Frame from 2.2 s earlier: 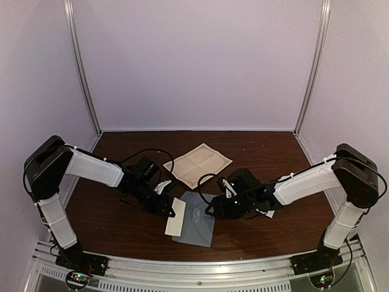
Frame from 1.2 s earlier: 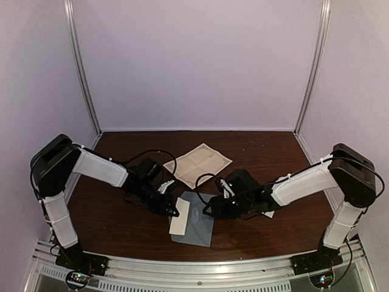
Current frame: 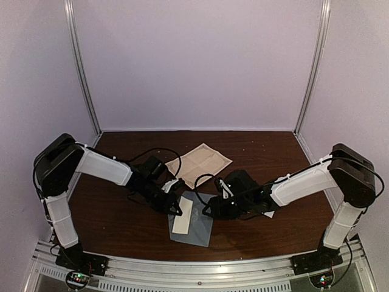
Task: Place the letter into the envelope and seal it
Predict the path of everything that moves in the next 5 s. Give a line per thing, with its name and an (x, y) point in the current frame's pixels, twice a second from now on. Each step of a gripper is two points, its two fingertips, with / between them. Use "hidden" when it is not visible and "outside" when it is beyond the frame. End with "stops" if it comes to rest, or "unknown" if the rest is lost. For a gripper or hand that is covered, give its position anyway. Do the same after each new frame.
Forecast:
folded cream paper: (182, 215) (178, 212) (178, 212) (180, 213) (183, 212) (183, 193) (186, 157) (184, 141) (185, 139) (196, 150) (195, 196)
robot's left gripper: (181, 215)/(181, 215) (177, 210)/(177, 211) (176, 212)/(176, 212) (179, 212)/(179, 213) (182, 213)/(182, 214) (181, 193)/(181, 193) (184, 154)/(184, 154) (182, 139)/(182, 139) (180, 138)/(181, 138) (151, 131)/(164, 135) (188, 173)/(193, 184)
robot's right gripper: (203, 213)/(214, 214) (203, 213)/(214, 214) (203, 213)/(213, 214) (203, 213)/(213, 215) (203, 214)/(213, 215) (204, 189)/(222, 189) (197, 178)/(206, 175) (197, 162)/(199, 161) (198, 153)/(198, 153) (210, 158)/(210, 158) (210, 196)/(210, 196)

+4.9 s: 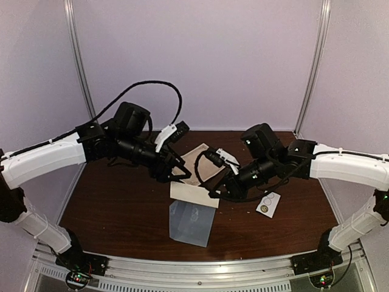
folded cream paper: (194, 195) (195, 205) (196, 204) (197, 204) (196, 205) (192, 167) (190, 148) (191, 149) (190, 162) (191, 166) (191, 168)
robot's left gripper: (184, 164)/(190, 175) (193, 193)/(194, 197) (194, 194)/(195, 199) (195, 196)/(195, 197) (195, 199)/(195, 199) (185, 166)/(185, 166) (182, 146)/(182, 146) (187, 153)/(189, 155) (190, 157)/(191, 158) (192, 164)/(192, 165) (192, 167)/(192, 167)
robot's right gripper: (210, 195)/(210, 195) (210, 203)/(210, 203) (212, 203)/(212, 203) (213, 202)/(213, 202) (212, 202)/(213, 200) (213, 173)/(223, 166) (200, 142)/(202, 142) (197, 140)/(197, 140) (194, 152)/(194, 152) (195, 156)/(195, 156) (195, 158)/(196, 158)

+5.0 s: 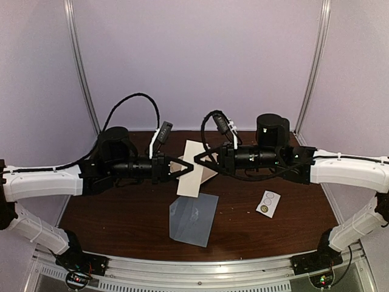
folded cream paper: (191, 169) (180, 187) (177, 209) (177, 214) (177, 216) (178, 217) (181, 216) (185, 216) (189, 215) (189, 220) (191, 219)
robot's left gripper: (192, 167)/(192, 167) (182, 191)/(182, 191) (176, 211)/(176, 211) (178, 212)/(178, 212) (177, 215)/(178, 215) (179, 216)/(179, 216) (181, 215)/(181, 215) (189, 217)/(189, 217) (186, 213)/(191, 214) (177, 210)/(185, 211) (180, 212)/(185, 213)
robot's right gripper: (195, 158)/(196, 157) (207, 182)/(219, 182) (208, 204)/(219, 206) (206, 214)/(216, 216) (204, 218)/(213, 219) stops

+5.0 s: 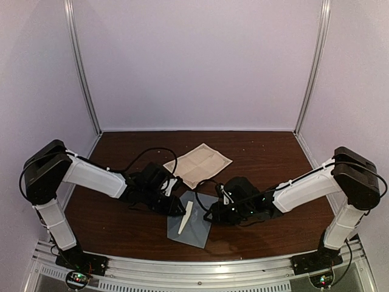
folded cream paper: (191, 219) (191, 220) (193, 221) (197, 223) (201, 224) (202, 224) (202, 224) (203, 224) (203, 224) hidden hidden
gray-blue envelope: (191, 218) (192, 219) (192, 219) (195, 221) (198, 222) stops
robot's left gripper: (180, 212)/(185, 213) (184, 214)/(185, 214) (188, 215)/(188, 215) (192, 218)/(193, 218) (195, 221)/(195, 221) (192, 219)/(193, 219) (192, 228)/(194, 228) (193, 229)/(194, 229) (193, 229)/(195, 229) (195, 228)/(197, 228) (196, 229)/(198, 229)
robot's right gripper: (204, 218)/(212, 220) (205, 219)/(210, 220) (204, 219)/(210, 220) (204, 219)/(209, 220) (204, 219)/(209, 220) (207, 210)/(216, 211) (214, 222)/(223, 223) (212, 222)/(220, 224) (214, 224)/(222, 225) stops

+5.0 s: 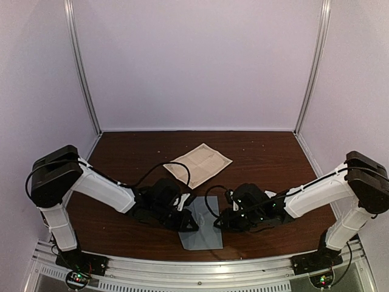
beige decorated letter sheet: (198, 165) (198, 165) (198, 165) (198, 165) (198, 165) (200, 164) (191, 147) (185, 132) (196, 132) (198, 137) (199, 137)
robot's left gripper: (196, 229)/(198, 229) (179, 186)/(191, 187) (169, 179)/(180, 175) (168, 182)/(178, 177) (172, 177)/(178, 173) (177, 172)/(177, 172) (175, 155)/(176, 155) (166, 135)/(166, 135) (160, 132)/(160, 132) (157, 135)/(157, 135) (157, 135)/(157, 135)
robot's right gripper: (214, 225)/(220, 226) (217, 199)/(229, 202) (221, 186)/(235, 189) (225, 179)/(238, 183) (227, 178)/(240, 182) (227, 178)/(240, 182) (234, 171)/(247, 176) (243, 157)/(256, 162) (238, 150)/(248, 149) (231, 144)/(236, 141) (232, 143)/(233, 142)

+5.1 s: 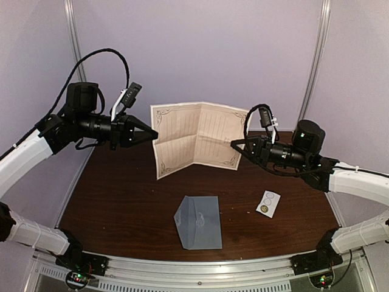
beige decorated letter sheet: (199, 137) (208, 130) (218, 140) (236, 140) (217, 130) (192, 131) (176, 139) (185, 143) (200, 144) (204, 144) (203, 140)
robot's left gripper: (157, 135)/(157, 135) (154, 127)/(156, 135) (129, 98)/(144, 100) (143, 131)/(160, 130) (165, 150)/(178, 150) (185, 149)/(191, 150) (180, 133)/(177, 138) (179, 140)/(174, 146) (186, 142)/(180, 147) (188, 144)/(186, 145) (186, 143)/(186, 144)
robot's right gripper: (232, 143)/(233, 142) (241, 139)/(241, 139) (241, 143)/(241, 143) (246, 140)/(246, 140) (229, 123)/(229, 123) (219, 133)/(219, 133) (218, 140)/(218, 140) (221, 139)/(221, 139) (218, 142)/(218, 142) (218, 143)/(218, 143) (230, 141)/(230, 136)

